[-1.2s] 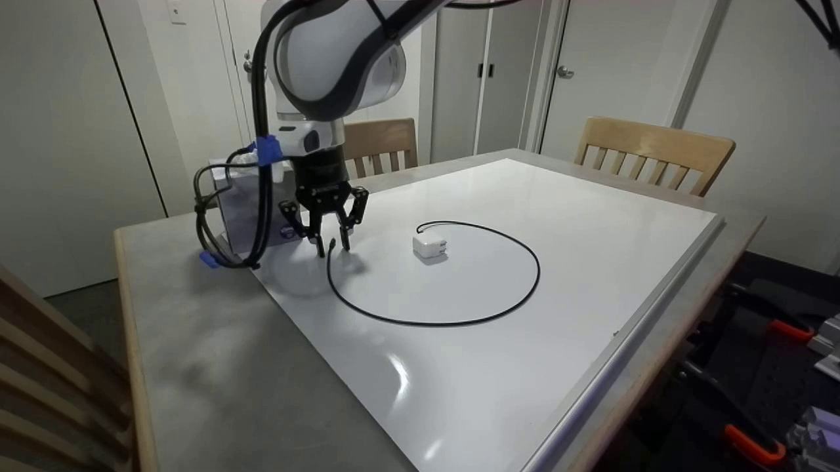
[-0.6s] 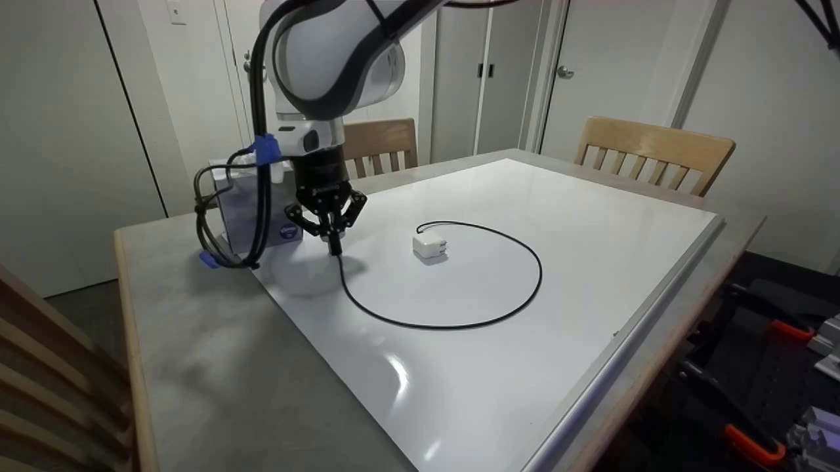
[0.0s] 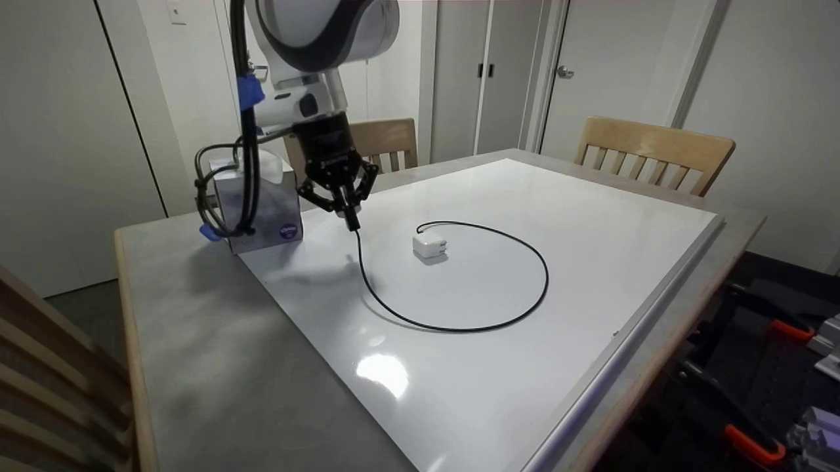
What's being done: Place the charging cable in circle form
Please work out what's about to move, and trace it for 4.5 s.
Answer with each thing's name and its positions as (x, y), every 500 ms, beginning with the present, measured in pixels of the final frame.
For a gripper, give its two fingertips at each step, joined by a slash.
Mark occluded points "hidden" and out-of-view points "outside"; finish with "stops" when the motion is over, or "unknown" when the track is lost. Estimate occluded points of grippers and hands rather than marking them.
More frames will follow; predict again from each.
black charging cable: (453, 278) (459, 277) (465, 275) (467, 273) (469, 272) (475, 263) (478, 256) stops
gripper: (352, 229)/(353, 228) (381, 208)/(382, 207) (384, 209)/(385, 209) (400, 209)/(402, 208) (404, 213)/(405, 213) (425, 201)/(426, 200) (449, 198)/(451, 198) (476, 215)/(477, 215) (490, 230)/(493, 231) (483, 214)/(501, 216)

